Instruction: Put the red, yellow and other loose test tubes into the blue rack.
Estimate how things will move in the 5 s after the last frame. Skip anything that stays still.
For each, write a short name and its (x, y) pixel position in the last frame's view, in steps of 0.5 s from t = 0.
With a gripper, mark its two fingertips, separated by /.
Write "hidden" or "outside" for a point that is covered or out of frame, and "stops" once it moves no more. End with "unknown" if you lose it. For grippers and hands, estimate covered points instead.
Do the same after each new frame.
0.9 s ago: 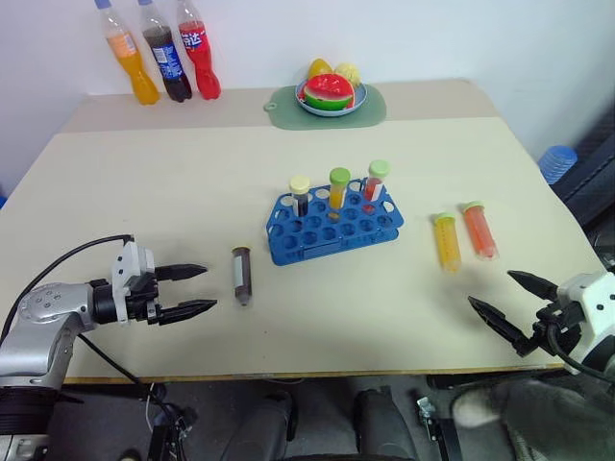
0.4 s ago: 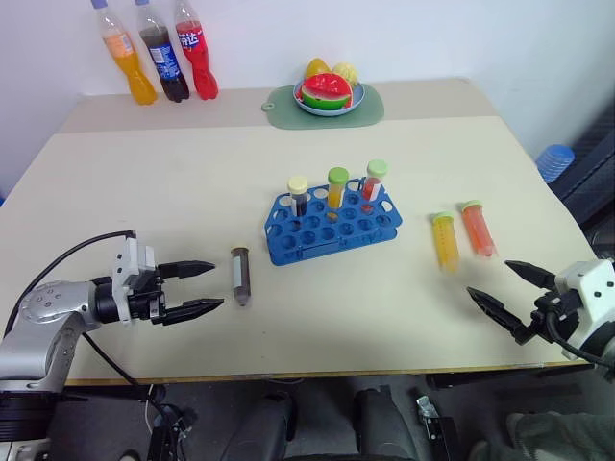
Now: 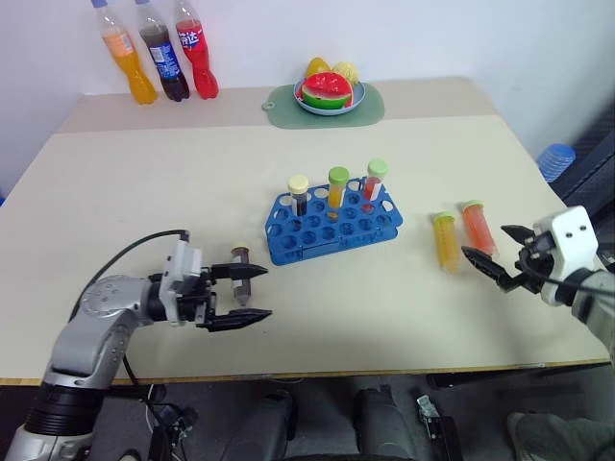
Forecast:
red test tube with green cap: (480, 230) (480, 228) (481, 225) (481, 176) (412, 172) (378, 187) (374, 200) (373, 205) stops
yellow test tube with green cap: (447, 241) (447, 241) (443, 239) (437, 236) hidden (434, 234) hidden (434, 234) (432, 234) (437, 233) (403, 219)
dark test tube with cream cap: (241, 275) (241, 275) (238, 275) (234, 277) stops
left gripper: (269, 271)/(273, 312) (286, 277)/(289, 318) (282, 281)/(287, 325) (282, 273)/(288, 315) (282, 258)/(287, 297) (278, 259)/(286, 298) (277, 260)/(286, 298) (285, 260)/(294, 298) (291, 263)/(299, 302) (289, 269)/(298, 308) (285, 268)/(294, 307)
right gripper: (460, 247)/(500, 227) (466, 210)/(475, 204) (463, 216)/(475, 207) (461, 169)/(481, 157) (398, 158)/(424, 156) (366, 173)/(390, 172) (360, 188)/(392, 175) (384, 224)/(419, 205) (420, 227)/(431, 217) (421, 223)/(430, 210) (385, 207)/(400, 196)

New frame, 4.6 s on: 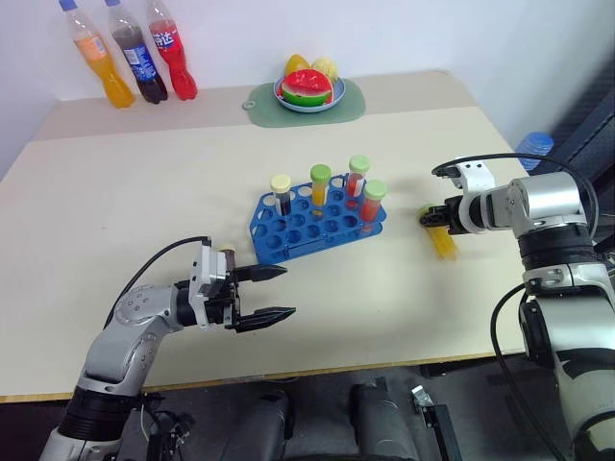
yellow test tube with green cap: (438, 232) (394, 216) (349, 200) (325, 196) (326, 203) (332, 217) (333, 218) (342, 219) stops
dark test tube with cream cap: (230, 277) (229, 277) (228, 277) (228, 277) (227, 278) (229, 279) (231, 277) (237, 274) (239, 242) (241, 210) (297, 194)
left gripper: (288, 270)/(297, 309) (285, 268)/(293, 306) (281, 265)/(289, 303) (278, 264)/(286, 303) (276, 262)/(285, 300) (238, 234)/(267, 251) (247, 251)/(253, 255) (247, 235)/(255, 244) (244, 210)/(256, 219) (241, 186)/(258, 193) (292, 172)/(315, 183)
right gripper: (419, 222)/(430, 208) (377, 203)/(393, 193) (335, 184)/(356, 177) (311, 179)/(336, 174) (312, 188)/(336, 184) (313, 228)/(349, 199) (353, 313)/(367, 263) (356, 304)/(372, 254) (353, 300)/(371, 251) (350, 296)/(370, 249) (383, 286)/(413, 250)

